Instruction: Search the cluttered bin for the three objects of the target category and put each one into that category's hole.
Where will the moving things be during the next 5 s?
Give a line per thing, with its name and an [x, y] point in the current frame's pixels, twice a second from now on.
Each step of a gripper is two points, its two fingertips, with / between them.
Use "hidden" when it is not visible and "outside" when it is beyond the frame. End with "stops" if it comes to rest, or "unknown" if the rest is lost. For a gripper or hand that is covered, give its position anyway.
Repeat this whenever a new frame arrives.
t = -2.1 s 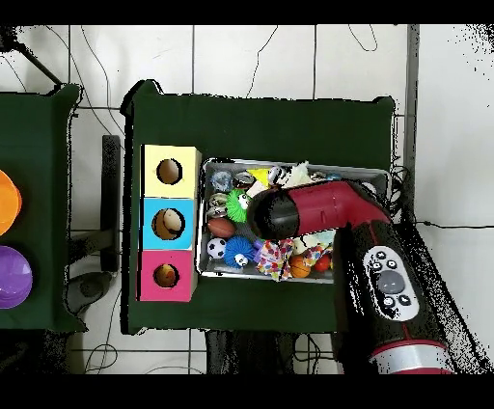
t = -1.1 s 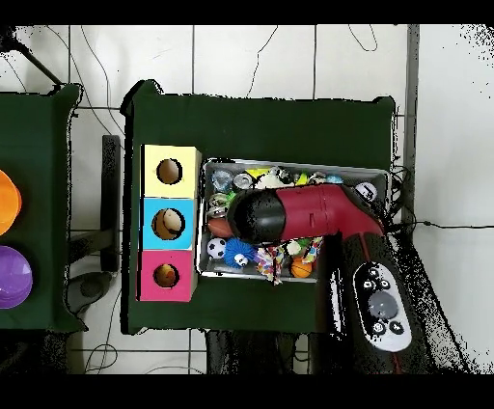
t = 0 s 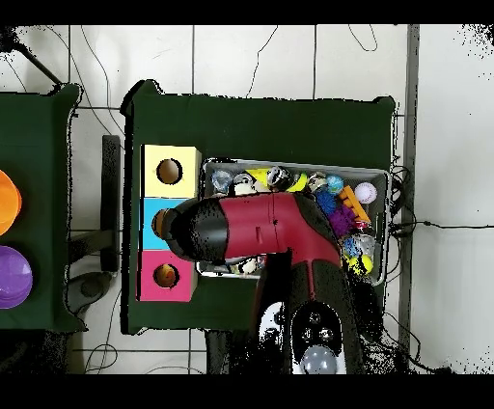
white and pale blue cloth: [245, 227] [245, 233] [243, 241] [243, 244] [240, 246] [238, 246] stops
polka-dot cloth: [246, 253] hidden hidden hidden hidden [259, 250] stops
gripper: [250, 222]/[251, 222] [252, 228]/[252, 228] [248, 241]/[248, 241] [243, 241]/[247, 240] [226, 247]/[241, 245] [215, 269]/[230, 268] [224, 290]/[240, 290] [230, 292]/[245, 293] [237, 291]/[252, 292] [248, 296]/[263, 297] [262, 294]/[278, 295]

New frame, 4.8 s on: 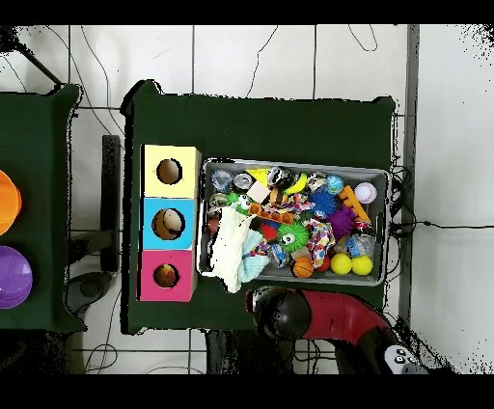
small orange basketball: [303, 267] [303, 267] hidden hidden hidden hidden [317, 268] stops
gripper: [256, 298]/[272, 299] [267, 288]/[282, 288] [273, 273]/[288, 272] [285, 265]/[299, 264] [296, 259]/[310, 258] [303, 253]/[317, 251] [309, 245]/[324, 243] [323, 235]/[331, 234] [329, 234]/[329, 234] [338, 232]/[338, 232] [359, 233]/[359, 233]

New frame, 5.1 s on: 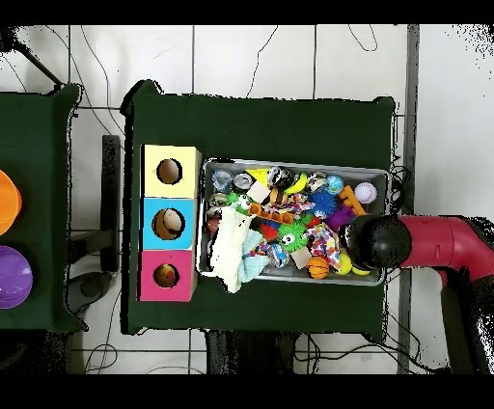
gripper: [361, 232]/[361, 232] [363, 227]/[363, 227] [348, 229]/[348, 229] [333, 227]/[333, 227] [316, 225]/[331, 223] [312, 223]/[328, 220] [311, 223]/[326, 220] [309, 220]/[324, 217] [308, 217]/[323, 214] [314, 214]/[329, 210] [325, 209]/[341, 206]

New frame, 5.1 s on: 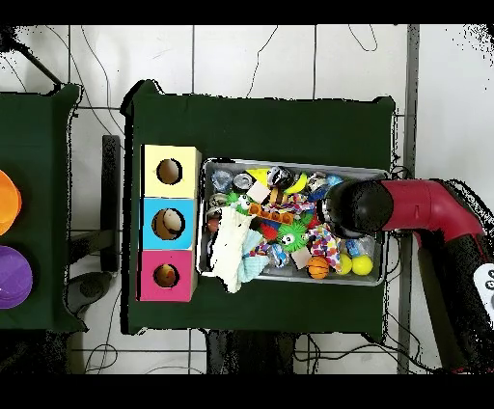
gripper: [327, 208]/[343, 205] [323, 209]/[338, 206] [315, 222]/[329, 219] [321, 227]/[321, 227] [325, 226]/[325, 226] [342, 226]/[342, 226] [351, 224]/[352, 224] [339, 228]/[354, 224] [330, 233]/[345, 228] [320, 238]/[334, 233] [308, 242]/[317, 239]

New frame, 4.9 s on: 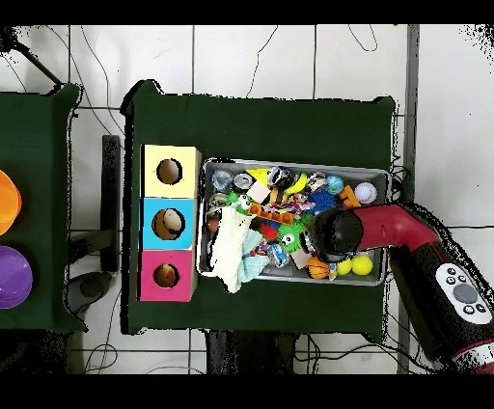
gripper: [308, 243]/[320, 238] [311, 239]/[311, 239] [320, 236]/[320, 236] [335, 228]/[335, 228] [327, 230]/[342, 226] [318, 238]/[332, 233] [329, 235]/[343, 231] [349, 225]/[349, 225] [349, 224]/[349, 224] [353, 223]/[353, 223] [353, 224]/[353, 224]

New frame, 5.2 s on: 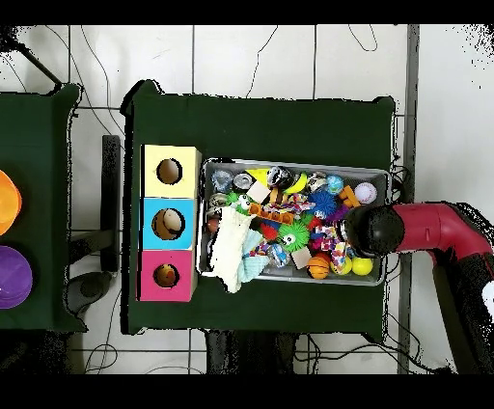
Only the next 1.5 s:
polka-dot cloth: [331, 244] [340, 239] [352, 235] [353, 234]
gripper: [353, 225]/[353, 225] [363, 227]/[363, 227] [372, 235]/[372, 235] [354, 231]/[354, 231]

